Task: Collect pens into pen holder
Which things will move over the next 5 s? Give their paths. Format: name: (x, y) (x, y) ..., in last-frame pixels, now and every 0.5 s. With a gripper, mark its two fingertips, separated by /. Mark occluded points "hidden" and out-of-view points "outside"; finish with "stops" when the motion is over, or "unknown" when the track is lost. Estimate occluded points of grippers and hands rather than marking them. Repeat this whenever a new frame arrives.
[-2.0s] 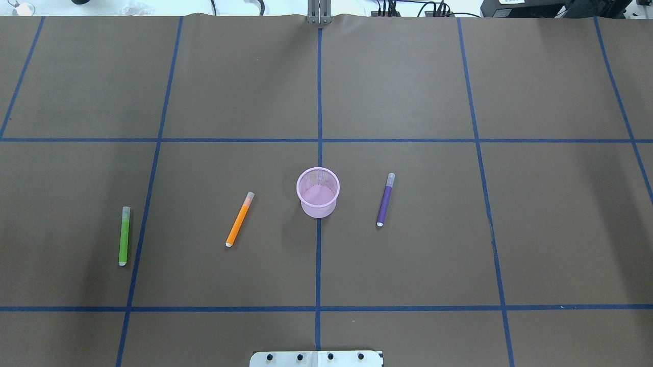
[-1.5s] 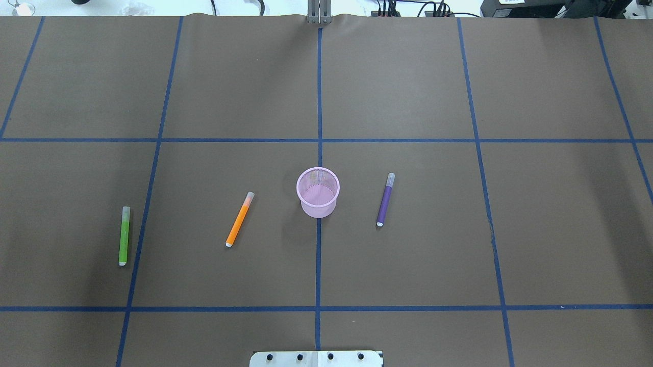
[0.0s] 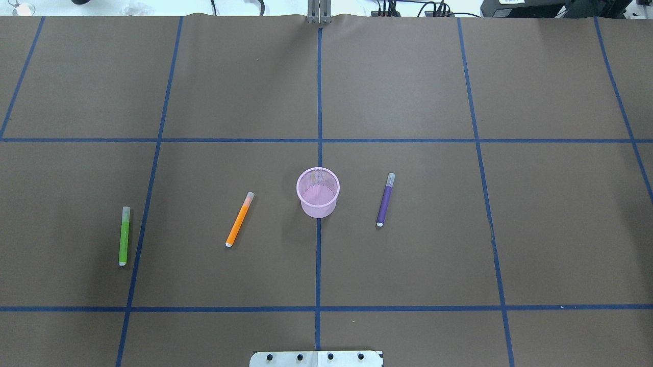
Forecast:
yellow highlighter pen: hidden hidden hidden hidden hidden hidden hidden hidden (443, 123) (354, 129) (323, 137)
robot's right gripper: outside outside outside outside outside outside (644, 149)/(650, 148) (547, 104)/(552, 102) (428, 111)/(432, 108) (340, 113)/(346, 109) (314, 122)/(320, 119)

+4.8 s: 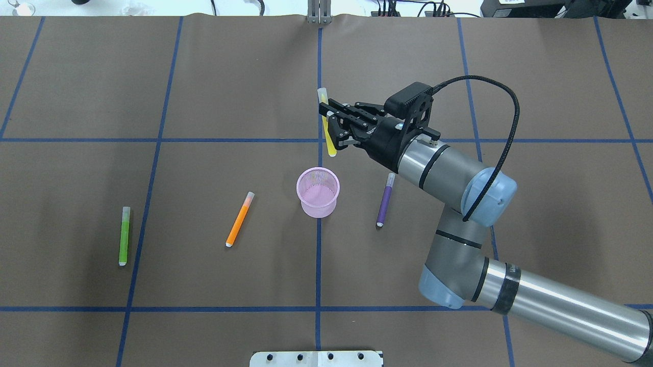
yellow highlighter pen: (326, 122) (319, 153) (316, 184) stops
robot's left gripper: outside outside outside outside outside outside/(29, 124) (55, 169)/(93, 169) (103, 192)/(141, 192) (116, 206)/(150, 207) (112, 213)/(142, 214) (112, 217)/(140, 217)
robot's right gripper: (321, 107)/(327, 104) (312, 140)/(318, 137) (305, 146)/(319, 140) (295, 147)/(332, 132) (328, 111)/(367, 104) (398, 94)/(436, 92) (461, 83)/(501, 84) (498, 97)/(538, 96) stops

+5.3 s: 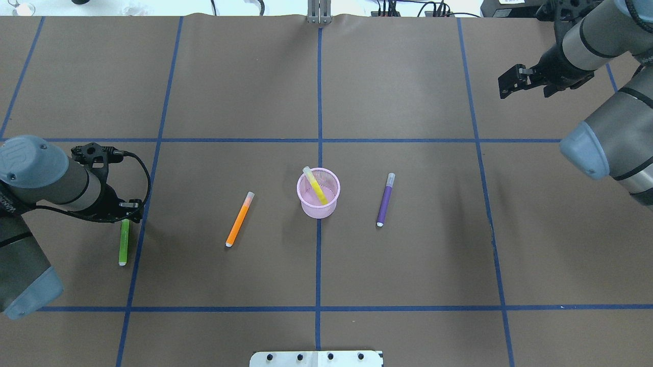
green highlighter pen: (124, 236) (124, 236) (124, 236) (124, 236) (124, 236) (137, 226) (158, 209) (217, 178) (290, 141) (319, 138) (326, 151)
robot's left gripper: (116, 219)/(139, 219) (116, 220)/(138, 220) (116, 222)/(134, 222) (119, 223)/(133, 223) (121, 225)/(134, 225) (126, 225)/(133, 225) (147, 208)/(155, 209) (213, 155)/(220, 156) (292, 124)/(299, 125) (322, 122)/(329, 124) (324, 138)/(331, 140)

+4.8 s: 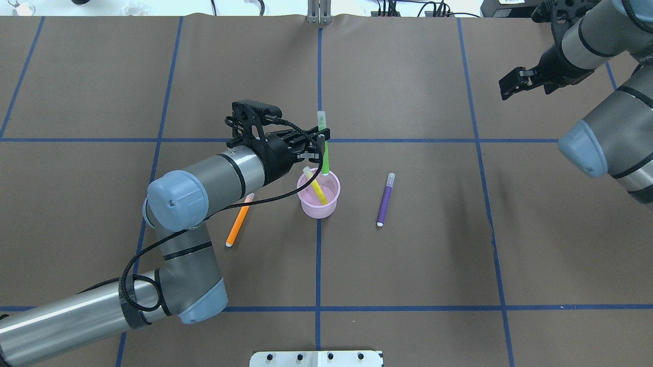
green highlighter pen: (323, 144) (328, 159) (318, 182) stops
robot's left gripper: (323, 131)/(329, 132) (328, 146)/(334, 148) (325, 153)/(341, 158) (299, 150)/(332, 161) (196, 133)/(231, 142) (95, 130)/(129, 145) (74, 134)/(108, 150) stops
robot's right gripper: (504, 97)/(544, 91) (503, 94)/(543, 88) (499, 89)/(540, 83) (474, 88)/(513, 78) (439, 110)/(480, 106) (403, 152)/(442, 155) (380, 170)/(418, 179) (374, 185)/(407, 193) (379, 200)/(403, 205) (377, 208)/(399, 213) (379, 212)/(394, 215)

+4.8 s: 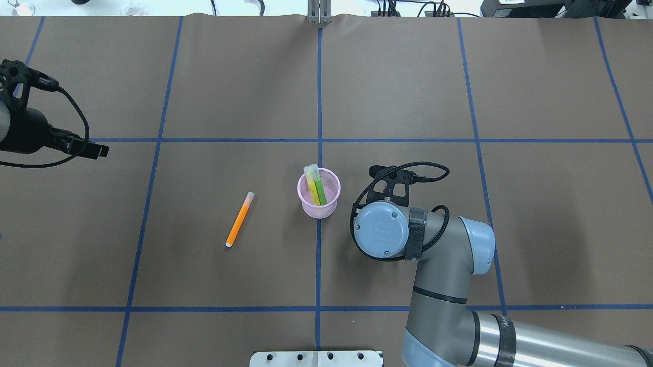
purple highlighter pen: hidden hidden hidden hidden hidden (348, 138) (332, 145) (325, 158) (323, 166) (323, 176) hidden
robot's right gripper: (378, 211)/(396, 215) (383, 214)/(389, 215) (383, 213)/(389, 215) (384, 196)/(391, 197) (367, 170)/(375, 169) (343, 157)/(351, 157) (328, 162)/(336, 161) (322, 177)/(329, 176) (322, 185)/(329, 185) (320, 186)/(331, 185) (315, 186)/(336, 183)

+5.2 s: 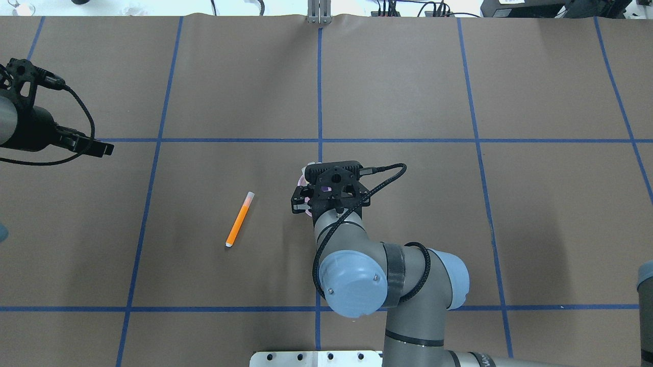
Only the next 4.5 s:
robot's left gripper: (77, 136)/(112, 150) (85, 132)/(120, 145) (135, 140)/(172, 150) (199, 151)/(235, 165) (223, 179)/(256, 195) (229, 199)/(260, 213) (236, 204)/(254, 212) stops
robot's right gripper: (313, 180)/(339, 178) (336, 154)/(377, 153) (384, 135)/(425, 131) (426, 124)/(466, 115) (436, 122)/(475, 112) stops

